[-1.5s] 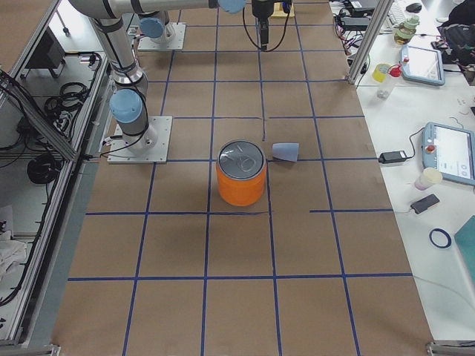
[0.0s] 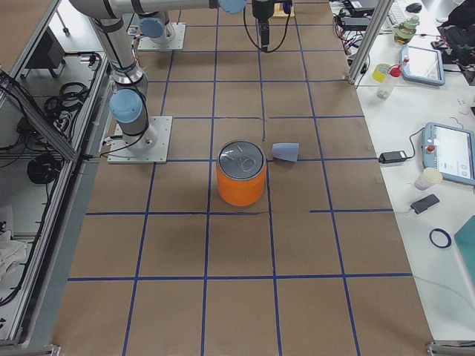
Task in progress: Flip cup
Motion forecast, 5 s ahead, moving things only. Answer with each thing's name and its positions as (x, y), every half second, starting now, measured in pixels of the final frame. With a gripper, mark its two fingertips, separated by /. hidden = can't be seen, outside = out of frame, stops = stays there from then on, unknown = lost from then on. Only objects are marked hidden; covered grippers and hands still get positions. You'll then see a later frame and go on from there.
light blue cup: (286, 152) (286, 152) (286, 152) (286, 152) (286, 152) (284, 139) (282, 118) (280, 97) (276, 83) (273, 75) (271, 69)
left gripper: (265, 52)/(264, 44) (275, 87)/(274, 79) (285, 122)/(283, 113) (289, 144)/(288, 134) (289, 156)/(287, 145) (289, 147)/(285, 136) (288, 124)/(282, 114) (288, 101)/(279, 92) (284, 82)/(274, 76) (281, 72)/(268, 68) (278, 65)/(265, 64)

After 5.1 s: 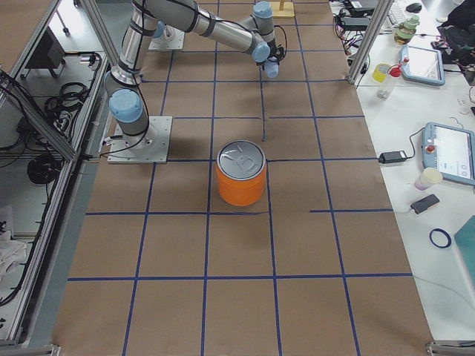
left gripper: (278, 65)/(265, 63) (277, 65)/(263, 64) (276, 65)/(261, 65) (274, 59)/(258, 58) (270, 47)/(253, 45) (266, 36)/(247, 32) (263, 36)/(248, 30) (259, 39)/(251, 32) (256, 42)/(252, 35) (254, 47)/(252, 39) (253, 51)/(252, 43)

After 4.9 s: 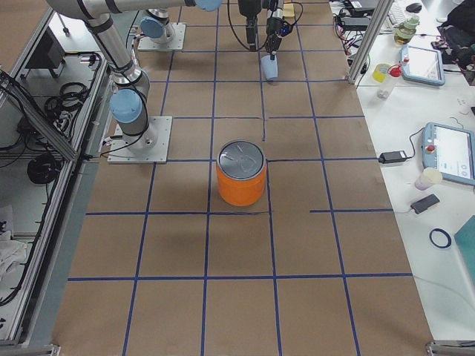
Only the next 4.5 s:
light blue cup: (269, 67) (276, 54) (282, 41) (288, 29) (289, 21) (288, 26) stops
left gripper: (253, 51)/(252, 43) (254, 53)/(252, 45) (254, 55)/(253, 47) (255, 56)/(254, 47) (255, 53)/(254, 45) (255, 51)/(254, 43) (260, 50)/(259, 42) (266, 49)/(265, 42) (271, 49)/(270, 42) (267, 51)/(267, 44)
right gripper: (272, 59)/(272, 56) (278, 48)/(278, 44) (284, 36)/(283, 33) (288, 26)/(287, 22) (287, 21)/(287, 17) (287, 25)/(287, 21) outside outside outside outside

